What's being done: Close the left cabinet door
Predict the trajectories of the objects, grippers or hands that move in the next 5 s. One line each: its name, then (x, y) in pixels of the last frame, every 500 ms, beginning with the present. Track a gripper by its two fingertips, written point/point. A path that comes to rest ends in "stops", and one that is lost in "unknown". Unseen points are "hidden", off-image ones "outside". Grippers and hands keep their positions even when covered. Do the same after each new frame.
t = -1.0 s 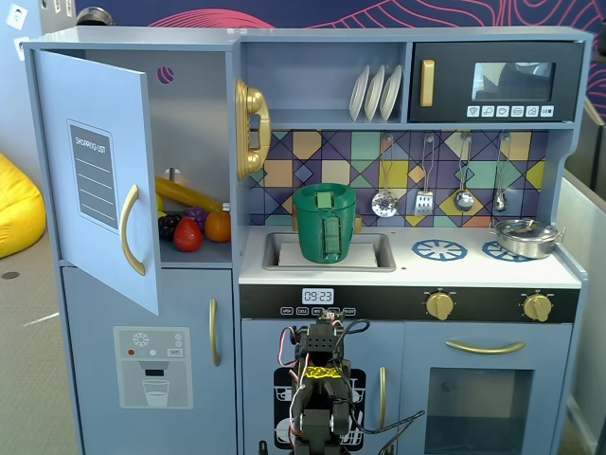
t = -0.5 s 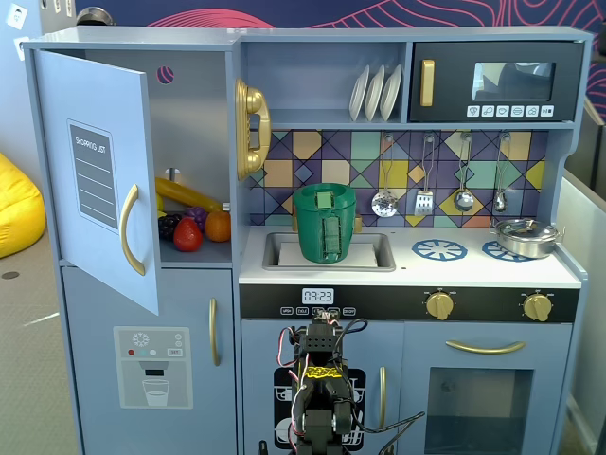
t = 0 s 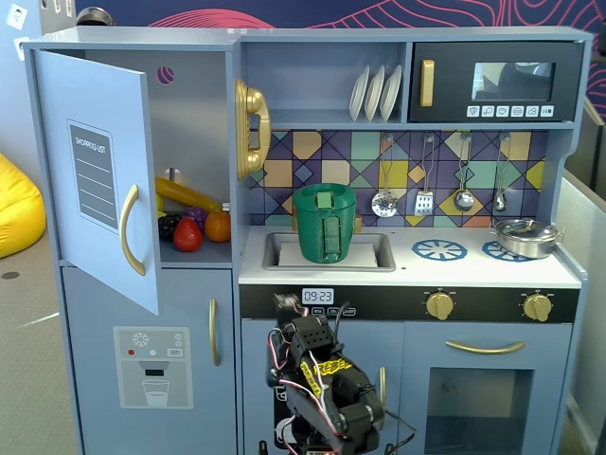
blue cabinet door with shopping list: (98, 173) (98, 173) (98, 173) (98, 173) (101, 173) (112, 170) (123, 167) (133, 161) (137, 156) stops
gripper: (292, 396)/(291, 396) (230, 313)/(229, 314) (179, 253)/(179, 253) (141, 236)/(141, 237) (98, 234)/(98, 235) (93, 227)/(93, 227) (128, 208)/(128, 208) (168, 197)/(168, 198) (195, 202)/(195, 203) (186, 209)/(186, 209) (200, 209)/(200, 209)

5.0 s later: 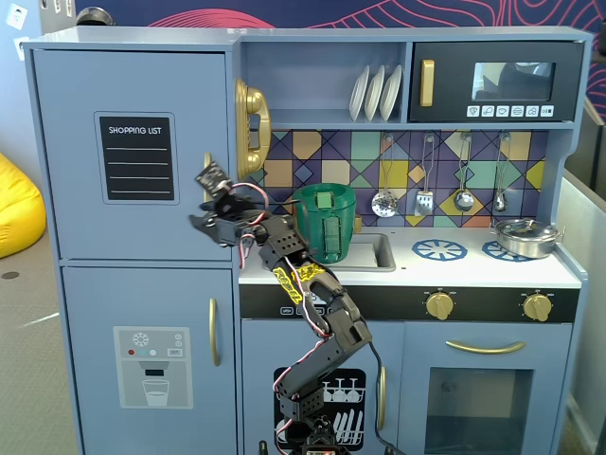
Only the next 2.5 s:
gripper: (200, 209)/(200, 209) (268, 221)/(268, 222) (327, 300)/(327, 300) (336, 392)/(336, 392) (335, 421)/(334, 421) (333, 421)/(333, 421)

